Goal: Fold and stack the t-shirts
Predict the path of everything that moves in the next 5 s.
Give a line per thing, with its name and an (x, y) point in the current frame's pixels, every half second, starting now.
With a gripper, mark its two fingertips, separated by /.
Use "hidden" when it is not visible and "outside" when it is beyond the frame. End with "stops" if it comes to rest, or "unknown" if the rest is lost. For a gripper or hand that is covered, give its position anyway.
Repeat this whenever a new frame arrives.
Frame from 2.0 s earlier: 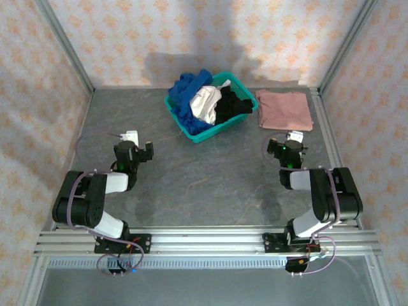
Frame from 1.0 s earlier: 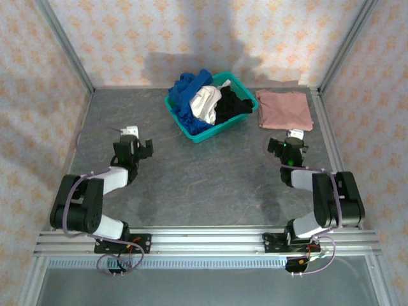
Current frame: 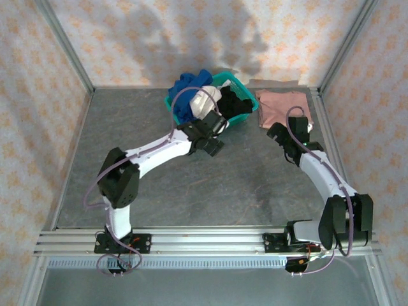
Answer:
teal plastic basket: (211, 106) (211, 106) (163, 114) (105, 112) stops
blue printed t-shirt: (187, 101) (187, 101) (138, 110) (83, 116) (86, 114) (90, 117) (90, 117) (103, 113) (148, 112) (192, 137) (199, 147)
white t-shirt: (206, 103) (206, 103) (160, 108) (103, 106) (107, 104) (111, 105) (111, 105) (110, 105) (108, 109) stops
black t-shirt: (231, 105) (231, 105) (184, 103) (125, 97) (128, 95) stops
robot's left gripper: (177, 108)/(184, 126) (180, 108)/(182, 118) (145, 119)/(146, 121) (98, 117)/(99, 119) (93, 103)/(100, 114) (39, 97)/(56, 101) (54, 107)/(54, 107) (25, 75)/(25, 75) (39, 22)/(39, 22) (111, 48)/(130, 49) (147, 110)/(160, 120)
robot's right gripper: (272, 132)/(292, 142) (273, 134)/(292, 144) (271, 135)/(290, 145) (271, 136)/(290, 146) (270, 137)/(290, 147) (267, 135)/(287, 144) (267, 136)/(287, 144) (264, 135)/(283, 144) (260, 132)/(278, 141) (253, 133)/(272, 140) (224, 172)/(242, 171)

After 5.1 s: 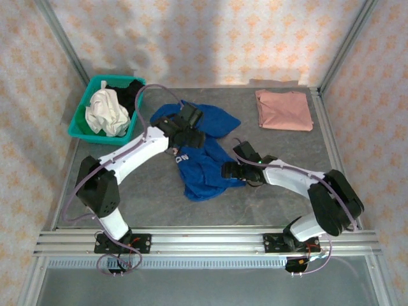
blue printed t-shirt: (199, 147) (199, 147) (203, 139) (215, 133) (223, 135) (219, 139) (211, 138) (198, 141) (198, 142) (194, 141) (200, 138)
robot's left gripper: (153, 114)/(166, 124) (157, 129)/(169, 137) (150, 125)/(166, 135) (154, 115)/(171, 129) (153, 115)/(169, 129) (173, 102)/(184, 112) (139, 108)/(139, 108) (127, 123)/(142, 130) (183, 119)/(185, 130) (174, 127)/(174, 127) (158, 107)/(159, 107)
robot's right gripper: (224, 174)/(242, 173) (238, 178)/(238, 178) (228, 124)/(228, 124) (225, 92)/(225, 92) (217, 98)/(217, 98) (215, 105)/(215, 105) (235, 104)/(253, 107) (237, 166)/(253, 167) (241, 168)/(256, 171) (236, 164)/(239, 164) (232, 92)/(232, 92)

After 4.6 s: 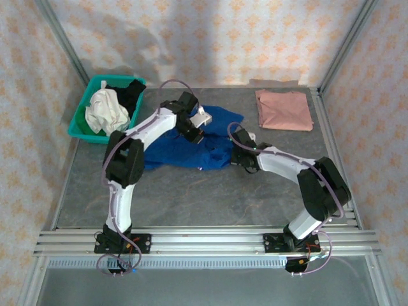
blue printed t-shirt: (193, 141) (202, 137) (211, 133) (211, 135) (208, 135) (201, 135) (191, 136) (190, 136) (195, 147) (198, 155) (198, 156)
robot's left gripper: (172, 127)/(172, 127) (144, 102)/(149, 106) (127, 113)/(143, 119) (140, 135)/(153, 140) (151, 141)/(156, 143) (120, 144)/(120, 144) (115, 145)/(115, 145) (90, 124)/(90, 124) (62, 122)/(62, 122) (97, 131)/(110, 135) (103, 153)/(119, 156)
robot's right gripper: (238, 158)/(238, 158) (235, 73)/(235, 73) (180, 71)/(185, 69) (217, 115)/(235, 110) (248, 137)/(264, 139) (249, 124)/(260, 128) (244, 128)/(252, 132) (257, 122)/(257, 122) (296, 100)/(296, 100) (257, 107)/(270, 110) (244, 178)/(259, 179)

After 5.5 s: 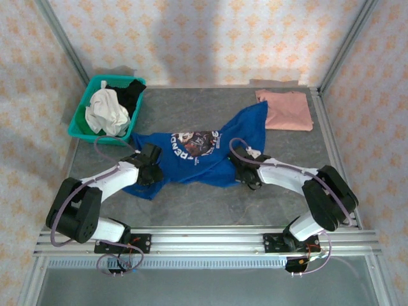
blue printed t-shirt: (198, 156) (193, 152) (192, 152) (192, 152) (192, 152) (192, 152) (199, 153) (208, 154) (184, 119) (175, 91) (191, 90)
robot's left gripper: (120, 164)/(127, 165) (124, 154)/(139, 156) (100, 158)/(116, 159) (95, 149)/(111, 149) (95, 143)/(111, 144) (94, 143)/(110, 144) (101, 141)/(116, 143) (108, 142)/(118, 143) (89, 93)/(89, 93) (88, 29)/(88, 29) (86, 59)/(86, 59)
robot's right gripper: (245, 177)/(246, 177) (242, 124)/(255, 126) (233, 147)/(244, 150) (230, 142)/(241, 145) (231, 145)/(239, 147) (242, 141)/(242, 141) (282, 149)/(282, 149) (286, 154)/(286, 154) (267, 110)/(267, 110) (262, 34)/(262, 34) (278, 72)/(278, 72)

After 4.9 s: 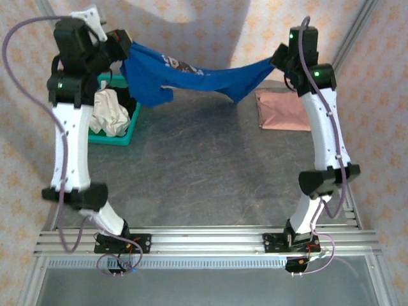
blue printed t-shirt: (188, 76) (204, 142) (204, 143) (204, 145) stops
robot's left gripper: (77, 38)/(78, 38) (111, 164)/(114, 164) (96, 150)/(112, 152) (131, 116)/(141, 119) (143, 99)/(152, 102) (135, 93)/(150, 100) (78, 143)/(101, 144) (64, 159)/(89, 157) (61, 160)/(86, 157) (59, 161)/(83, 157) (57, 162)/(82, 157)
robot's right gripper: (280, 54)/(280, 54) (275, 158)/(275, 158) (270, 153)/(281, 156) (242, 149)/(255, 151) (232, 177)/(246, 178) (211, 179)/(223, 174) (162, 208)/(165, 196) (161, 201)/(162, 195) (168, 191)/(168, 191) (158, 198)/(160, 187) (160, 190)/(160, 190)

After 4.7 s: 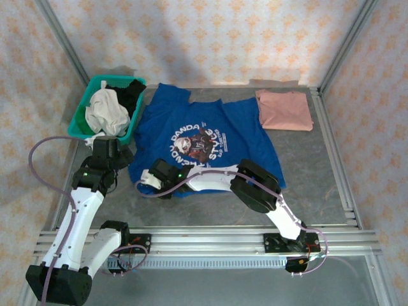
folded pink t-shirt: (284, 110) (284, 110) (284, 110) (284, 110) (284, 110) (284, 110) (284, 110) (286, 111) (290, 112) (291, 113) (298, 114)
robot's left gripper: (58, 162)/(83, 157) (56, 163)/(81, 158) (78, 168)/(100, 166) (113, 174)/(121, 175) (121, 168)/(121, 168) (110, 172)/(120, 170) (110, 146)/(130, 146) (134, 122)/(146, 126) (145, 109)/(155, 114) (154, 104)/(164, 109) (126, 118)/(142, 124)
robot's right gripper: (156, 194)/(157, 188) (157, 179)/(157, 177) (174, 177)/(183, 165) (210, 159)/(226, 151) (218, 159)/(235, 153) (229, 155)/(249, 152) (265, 110)/(282, 112) (283, 114)/(298, 118) (296, 116)/(310, 122) (294, 111)/(309, 119) (284, 110)/(298, 115)

